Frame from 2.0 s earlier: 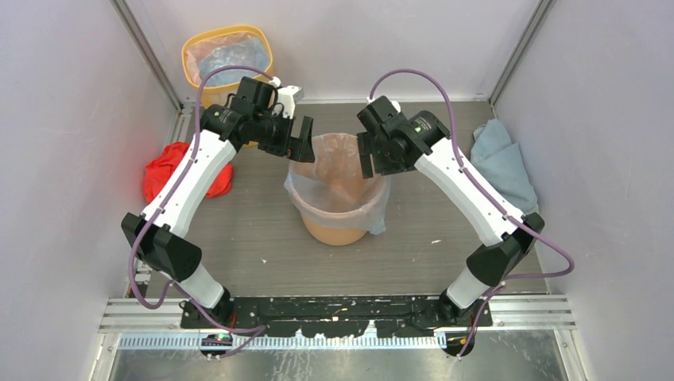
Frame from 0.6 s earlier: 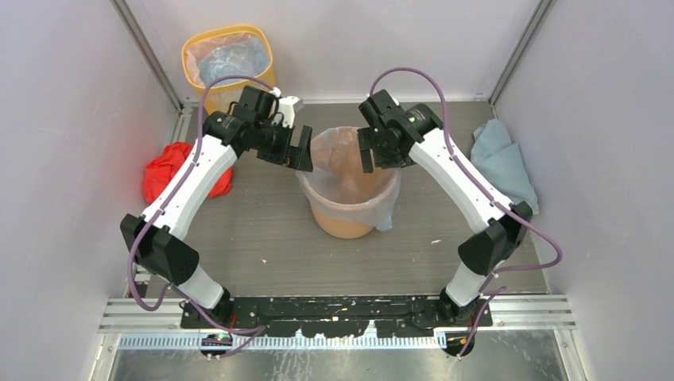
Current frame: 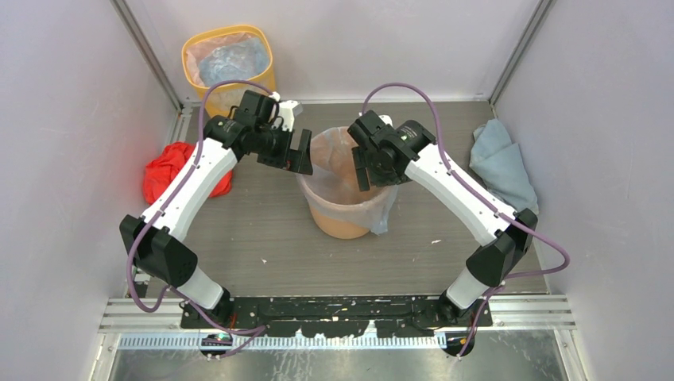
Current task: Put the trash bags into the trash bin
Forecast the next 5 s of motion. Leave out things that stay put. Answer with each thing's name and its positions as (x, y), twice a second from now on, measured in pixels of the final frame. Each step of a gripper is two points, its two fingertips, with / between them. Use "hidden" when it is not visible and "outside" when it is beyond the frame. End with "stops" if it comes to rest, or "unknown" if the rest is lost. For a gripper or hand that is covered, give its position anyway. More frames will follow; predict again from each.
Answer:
round orange trash bin: (347, 183) (334, 187) (336, 185) (337, 185) (337, 185) (335, 188) (336, 186) (350, 169) (354, 162) stops
translucent trash bag: (347, 178) (333, 180) (336, 177) (337, 177) (337, 177) (336, 179) (337, 177) (351, 159) (355, 153) stops
robot's left gripper: (285, 165)/(312, 171) (285, 166)/(311, 172) (282, 168)/(309, 174) (279, 170)/(306, 175) (281, 171)/(308, 176) (280, 171)/(308, 176) (280, 171)/(308, 176) (273, 163)/(301, 167) (278, 154)/(306, 158) stops
robot's right gripper: (369, 188)/(396, 182) (374, 177)/(379, 176) (378, 169)/(382, 168) (371, 170)/(399, 166) (370, 189)/(394, 186) (375, 187)/(383, 186) (375, 183)/(379, 182) (393, 164)/(396, 164) (380, 155)/(407, 155) (393, 153)/(415, 155) (392, 160)/(406, 161)

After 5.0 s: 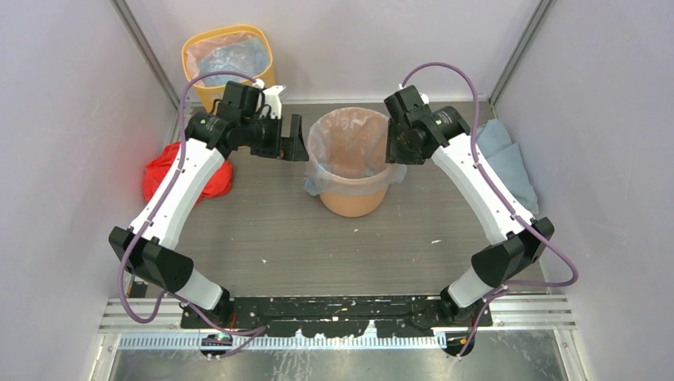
round orange trash bin: (354, 162) (354, 162) (349, 163) (334, 171) (333, 183) (325, 188) (328, 188) stops
translucent trash bag: (355, 153) (355, 153) (350, 155) (333, 170) (332, 186) (324, 190) (327, 190) stops
robot's left gripper: (281, 154)/(308, 157) (280, 154)/(308, 157) (280, 153)/(307, 157) (278, 152)/(305, 156) (275, 151)/(303, 154) (275, 153)/(303, 156) (275, 154)/(302, 157) (274, 154)/(302, 158) (274, 154)/(302, 157) (288, 140)/(310, 145) (290, 146)/(312, 151)
robot's right gripper: (392, 161)/(405, 162) (392, 166)/(401, 166) (378, 169)/(401, 169) (376, 169)/(381, 169) (365, 158)/(388, 155) (351, 179)/(374, 175) (365, 179)/(374, 177) (353, 148)/(374, 141) (353, 158)/(385, 149) (363, 161)/(399, 157) (354, 192)/(388, 189)

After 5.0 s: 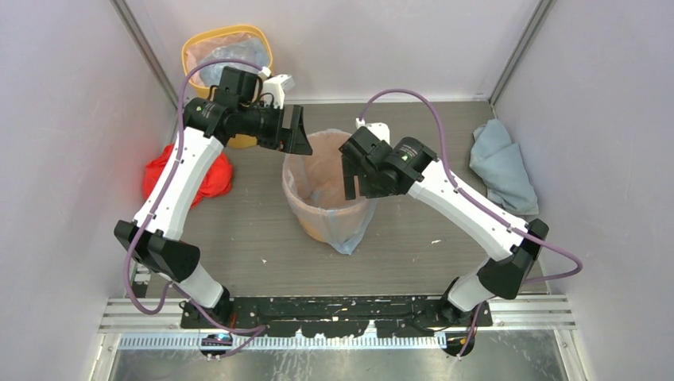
translucent trash bag: (332, 189) (320, 186) (329, 173) (329, 175) stops
robot's left gripper: (290, 146)/(312, 151) (290, 148)/(312, 152) (292, 150)/(313, 154) (305, 157)/(325, 163) (332, 173)/(347, 178) (343, 186)/(352, 189) (345, 200)/(353, 202) (348, 198)/(355, 200) (346, 210)/(351, 211) (347, 211)/(352, 212) (346, 216)/(350, 216)
robot's right gripper: (355, 193)/(387, 190) (363, 181)/(370, 180) (360, 143)/(366, 141) (349, 163)/(377, 154) (405, 135)/(422, 136) (393, 194)/(401, 197) (379, 191)/(385, 194) (382, 208)/(385, 209) stops

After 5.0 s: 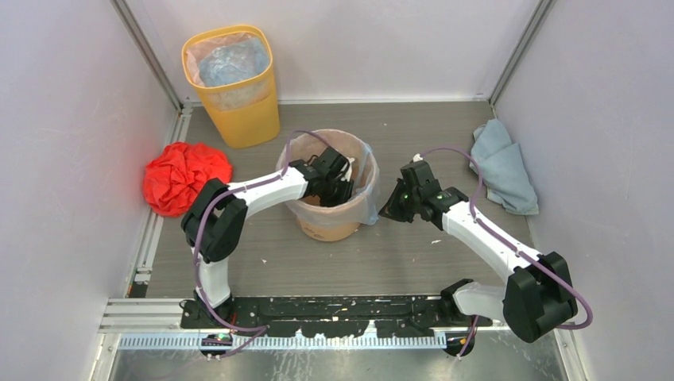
round orange trash bin: (329, 185) (328, 185) (327, 185) (327, 185) (329, 185) (330, 184) (330, 184) (329, 184) (326, 185) (325, 181) (333, 164)
translucent trash bag: (327, 179) (327, 179) (327, 179) (327, 179) (329, 178) (329, 177) (329, 177) (329, 177) (326, 178) (324, 172) (333, 156)
robot's left gripper: (345, 216)/(349, 217) (343, 221)/(347, 221) (342, 225)/(346, 225) (338, 223)/(347, 225) (344, 196)/(358, 200) (334, 192)/(350, 197) (284, 152)/(307, 157) (255, 163)/(280, 165) stops
robot's right gripper: (381, 213)/(381, 213) (381, 214)/(381, 214) (381, 214)/(381, 214) (381, 214)/(381, 214) (381, 213)/(385, 215) (393, 193)/(401, 196) (381, 165)/(399, 169) (366, 177)/(387, 177) (370, 180)/(375, 180) (371, 164)/(374, 164) (385, 142)/(388, 142)

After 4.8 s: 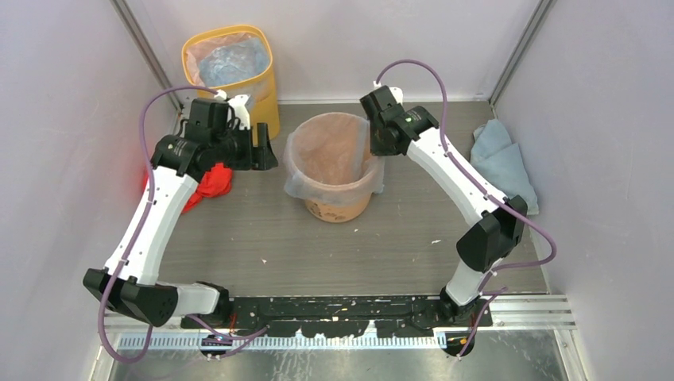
robot's left gripper: (253, 162)/(277, 162) (258, 160)/(280, 159) (260, 157)/(282, 156) (253, 145)/(283, 145) (192, 160)/(229, 164) (223, 183)/(255, 188) (229, 174)/(260, 170) (205, 173)/(234, 164) (211, 192)/(239, 185) (214, 192)/(242, 187) (221, 183)/(248, 182)
robot's right gripper: (381, 151)/(384, 151) (378, 136)/(380, 136) (367, 139)/(377, 138) (369, 129)/(402, 126) (394, 141)/(429, 138) (358, 187)/(389, 176) (412, 143)/(445, 149) (418, 150)/(451, 156) (421, 175)/(451, 181) (430, 174)/(460, 183) (434, 181)/(462, 190)

